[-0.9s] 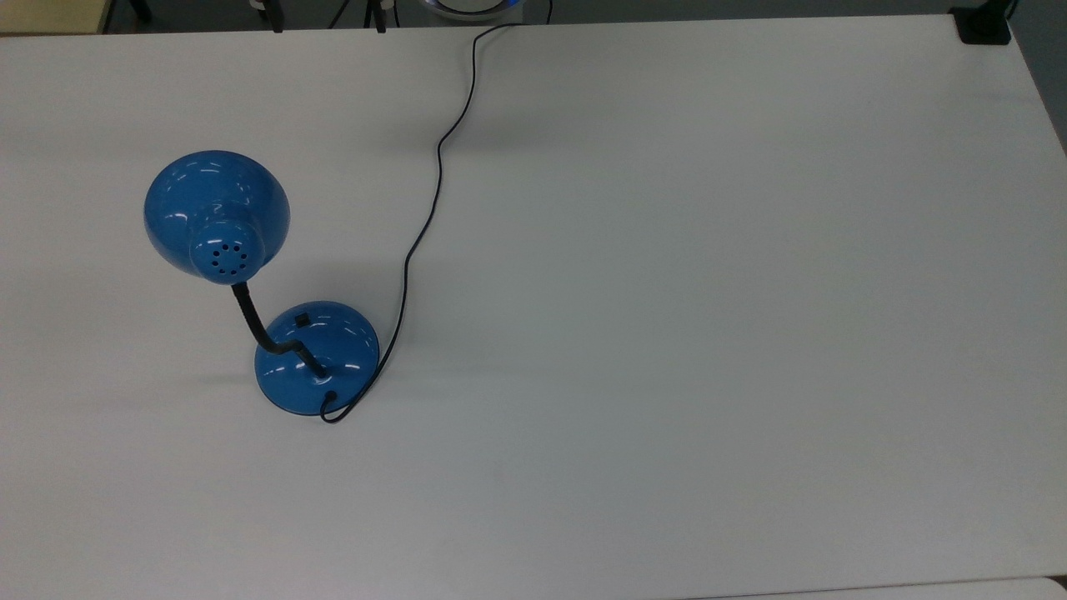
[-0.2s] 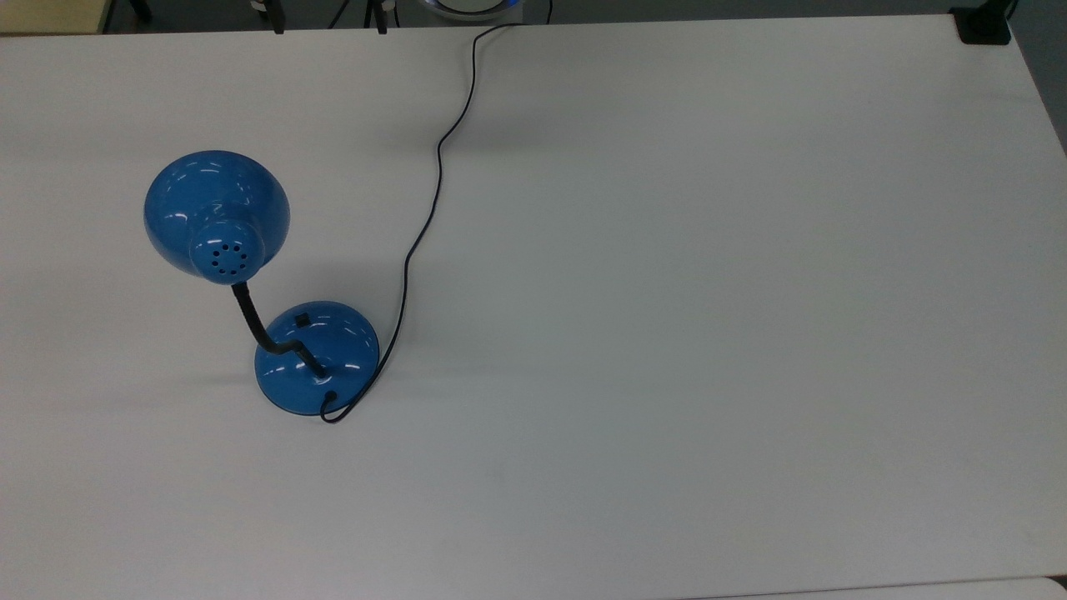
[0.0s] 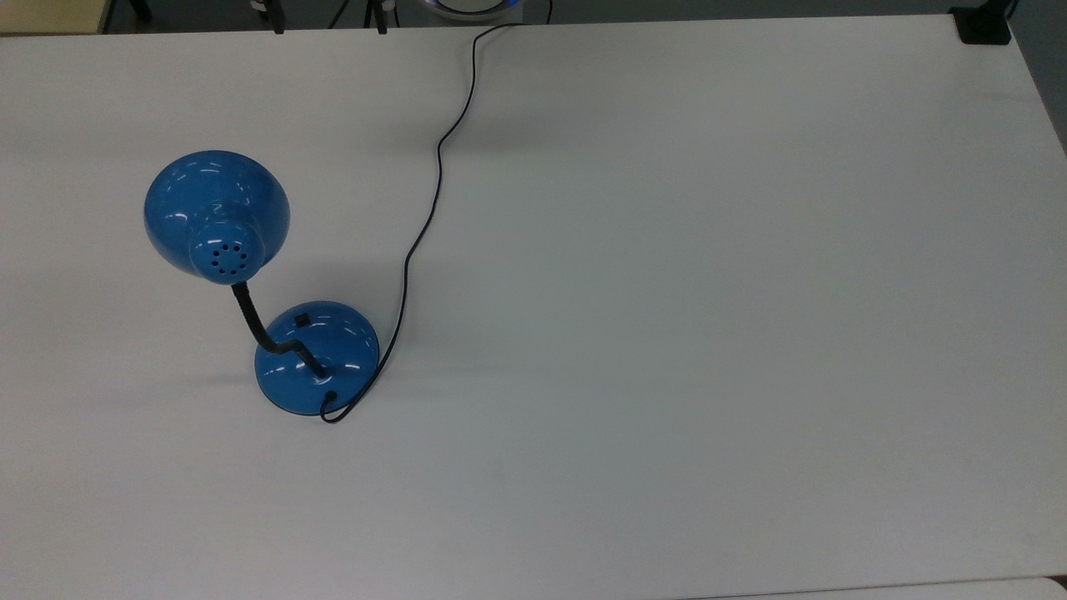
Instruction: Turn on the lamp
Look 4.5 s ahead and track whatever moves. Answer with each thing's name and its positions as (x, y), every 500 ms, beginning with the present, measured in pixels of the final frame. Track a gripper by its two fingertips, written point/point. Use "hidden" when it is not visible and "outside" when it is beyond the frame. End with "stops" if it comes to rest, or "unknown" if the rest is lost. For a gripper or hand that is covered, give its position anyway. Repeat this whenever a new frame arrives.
gripper: (284, 30)/(377, 31) (248, 41)/(339, 22) (224, 128)/(283, 116) (263, 221)/(264, 221) (284, 298)/(284, 298) (294, 320)/(294, 320) (298, 329)/(298, 329) (297, 285)/(298, 285) (256, 117)/(258, 117) (280, 40)/(312, 40)

